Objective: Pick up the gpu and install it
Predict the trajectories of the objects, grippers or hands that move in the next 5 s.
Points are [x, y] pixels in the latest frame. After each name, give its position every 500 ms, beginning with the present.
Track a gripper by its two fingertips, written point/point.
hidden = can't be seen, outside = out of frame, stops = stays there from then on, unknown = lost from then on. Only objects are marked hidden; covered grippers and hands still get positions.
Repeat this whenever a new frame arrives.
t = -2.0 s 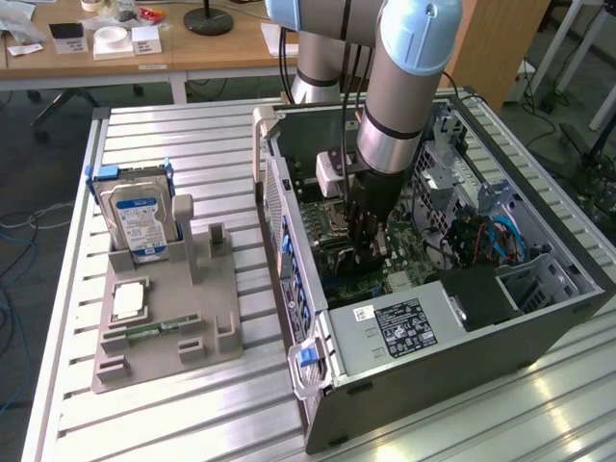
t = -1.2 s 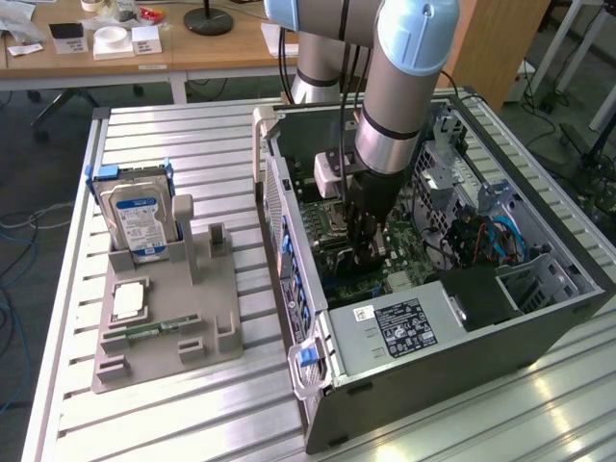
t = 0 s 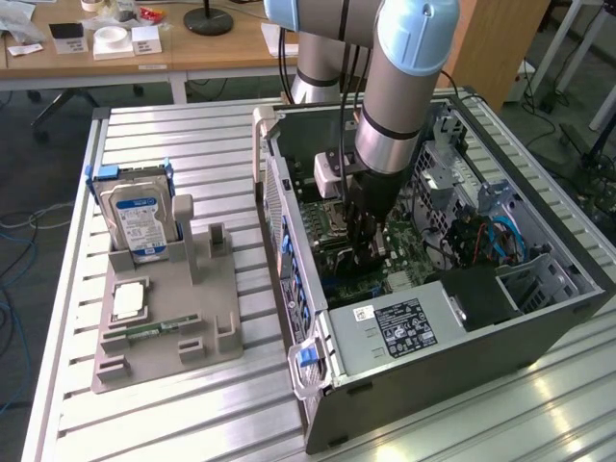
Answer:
gripper: [353, 258]/[352, 254] [353, 258]/[352, 254] [354, 260]/[351, 252] [355, 266]/[347, 247] [356, 272]/[344, 243] [357, 269]/[344, 238] [358, 266]/[345, 234] [359, 263]/[346, 230] [360, 260]/[346, 226] [362, 254]/[348, 219] [365, 245]/[350, 210]

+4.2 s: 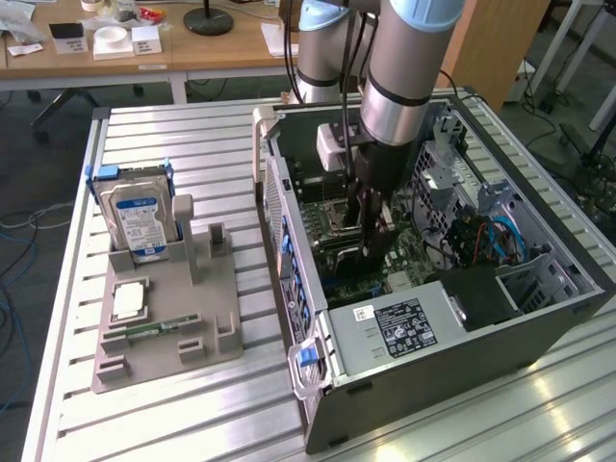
gripper: [361, 259]/[346, 224] [363, 250]/[349, 215] [366, 242]/[351, 206] [367, 238]/[352, 201] [368, 236]/[353, 199] [369, 234]/[353, 197] [370, 232]/[354, 194] [368, 228]/[356, 199] [366, 224]/[358, 205] [364, 220]/[360, 210] [362, 217]/[361, 213]

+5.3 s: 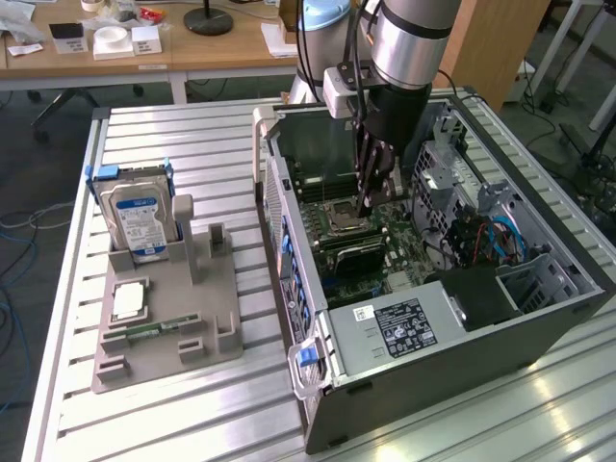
gripper: [362, 217]/[361, 214] [362, 217]/[361, 214] [362, 217]/[361, 214] [362, 217]/[361, 214] [361, 218]/[360, 215] [360, 220]/[359, 217] [359, 222]/[358, 219] [358, 226]/[357, 223] [357, 229]/[356, 226] stops

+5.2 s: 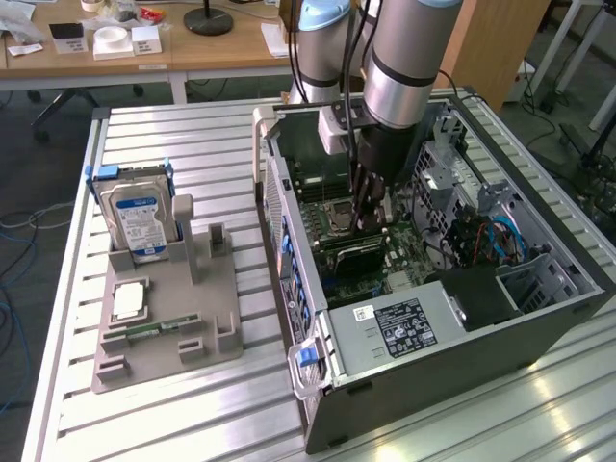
gripper: [357, 234]/[356, 231] [356, 236]/[355, 233] [356, 237]/[355, 234] [355, 238]/[354, 235] [355, 239]/[354, 236] [354, 241]/[353, 238] [354, 243]/[353, 240] stops

